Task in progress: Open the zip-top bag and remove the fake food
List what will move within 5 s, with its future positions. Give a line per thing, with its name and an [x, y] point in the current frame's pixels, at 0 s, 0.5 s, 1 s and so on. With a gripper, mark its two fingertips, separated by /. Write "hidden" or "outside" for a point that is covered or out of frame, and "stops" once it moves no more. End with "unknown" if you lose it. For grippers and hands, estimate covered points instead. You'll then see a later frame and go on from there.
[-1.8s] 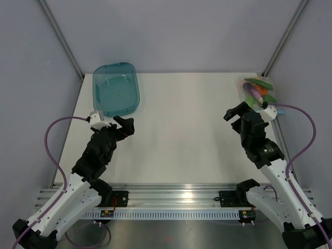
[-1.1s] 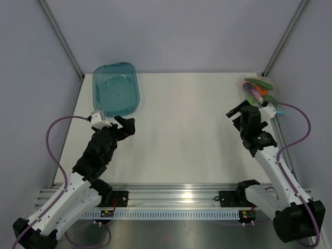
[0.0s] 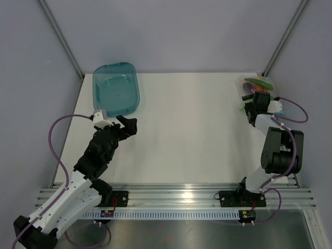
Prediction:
clear zip-top bag of fake food: [259, 94] [259, 94] [256, 95] [252, 96] [231, 104] [210, 111] [203, 116] [202, 119] [200, 123] [195, 127] [192, 127]
robot's left gripper: [120, 124]/[135, 119] [120, 124]/[135, 118] [121, 124]/[136, 118] [121, 123]/[136, 118] [125, 119]/[140, 117] [137, 117]/[152, 120] [158, 117]/[172, 130] [164, 117]/[176, 131] [171, 122]/[182, 139] [174, 124]/[184, 142] [178, 125]/[185, 140]
robot's right gripper: [246, 99]/[250, 114] [252, 98]/[256, 113] [253, 102]/[254, 105] [250, 106]/[250, 106] [228, 101]/[228, 101] [210, 113]/[210, 113] [210, 113]/[210, 113] [207, 113]/[207, 113] [201, 115]/[201, 115] [190, 121]/[190, 121] [186, 122]/[186, 122]

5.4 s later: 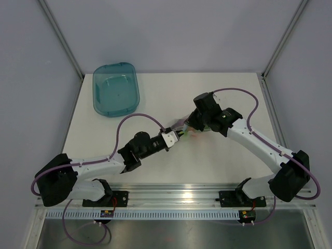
clear zip-top bag of fake food: [191, 127] [190, 127] [187, 125] [183, 125] [180, 131] [175, 139] [174, 143] [177, 145] [179, 145] stops
robot's left gripper: [183, 131]/[184, 133] [181, 130]/[181, 131] [175, 124]/[175, 125] [169, 122]/[170, 123] [172, 128]/[172, 128] [170, 131]/[170, 131] [170, 135]/[170, 136] [169, 133]/[169, 134] [166, 127]/[171, 135] [164, 123]/[173, 138] [164, 122]/[174, 138]
robot's right gripper: [186, 122]/[186, 122] [184, 119]/[186, 120] [180, 111]/[191, 118] [180, 112]/[193, 112] [180, 124]/[189, 114] [174, 133]/[179, 119] [171, 138]/[172, 124] [171, 135]/[171, 135] [173, 133]/[173, 133] [174, 131]/[174, 131] [175, 131]/[175, 131]

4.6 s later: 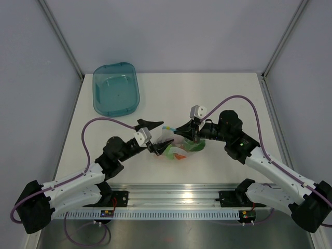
clear zip-top bag of fake food: [179, 144] [180, 144] [180, 144] [179, 144] [180, 144] [181, 145] [181, 146] [181, 146] [179, 144] [172, 141] [162, 137]
robot's left gripper: [164, 123]/[174, 139] [164, 122]/[173, 137] [167, 127]/[169, 131] [169, 130]/[169, 130] [169, 130]/[169, 130] [171, 133]/[171, 133] [172, 132]/[172, 132] [173, 132]/[173, 132] [170, 129]/[170, 129] [160, 122]/[160, 122] [144, 117]/[144, 117]

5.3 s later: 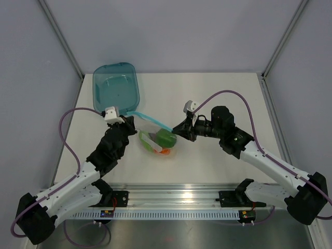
clear zip-top bag of fake food: [154, 134] [150, 134] [151, 132] [155, 132] [160, 132] [160, 132] [166, 129] [180, 125] [193, 124] [190, 128] [188, 129]
robot's left gripper: [131, 116]/[131, 116] [127, 116]/[127, 116] [128, 115]/[128, 115] [134, 115]/[134, 115] [139, 115]/[139, 115] [139, 115]/[139, 115] [139, 115]/[140, 115] [134, 115]/[145, 116] [142, 119]/[154, 120] [157, 127]/[165, 125] [170, 127]/[176, 124]
robot's right gripper: [172, 130]/[173, 130] [174, 131]/[174, 130] [173, 132]/[175, 125] [173, 121]/[177, 115] [167, 118]/[172, 112] [165, 117]/[169, 112] [170, 114]/[170, 114] [193, 104]/[193, 104] [187, 111]/[187, 111] [184, 118]/[184, 118] [180, 120]/[180, 120]

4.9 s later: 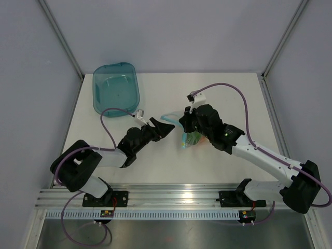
clear zip-top bag of fake food: [189, 129] [188, 130] [188, 130] [187, 130] [185, 128] [184, 125] [184, 125] stops
robot's left gripper: [167, 128]/[174, 125] [170, 126]/[176, 122] [168, 124]/[174, 122] [171, 120]/[171, 120] [167, 119]/[167, 119] [161, 124]/[161, 124] [164, 123]/[164, 123] [157, 125]/[163, 125] [148, 122]/[158, 122] [157, 126]/[166, 128] [165, 123]/[173, 126]
robot's right gripper: [180, 120]/[180, 120] [178, 121]/[178, 121] [177, 121]/[177, 121] [176, 122]/[176, 122] [181, 119]/[181, 119] [191, 114]/[191, 114] [197, 110]/[197, 110] [196, 111]/[196, 111] [193, 112]/[193, 112] [191, 114]/[191, 114] [189, 115]/[189, 115]

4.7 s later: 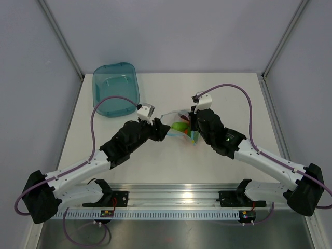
robot's left gripper: [162, 123]/[170, 126] [168, 123]/[176, 127] [177, 123]/[184, 129] [171, 124]/[185, 131] [173, 123]/[187, 131] [174, 125]/[189, 133] [175, 128]/[188, 136] [177, 128]/[190, 136] [179, 129]/[192, 138] stops
robot's right gripper: [190, 115]/[190, 115] [189, 116]/[189, 116] [187, 117]/[187, 117] [186, 118]/[186, 118] [186, 117]/[186, 117] [188, 116]/[197, 115] [202, 116]/[210, 118] [195, 122]/[202, 124] [192, 127]/[197, 129] [187, 129]/[190, 131] [185, 129]/[189, 131]

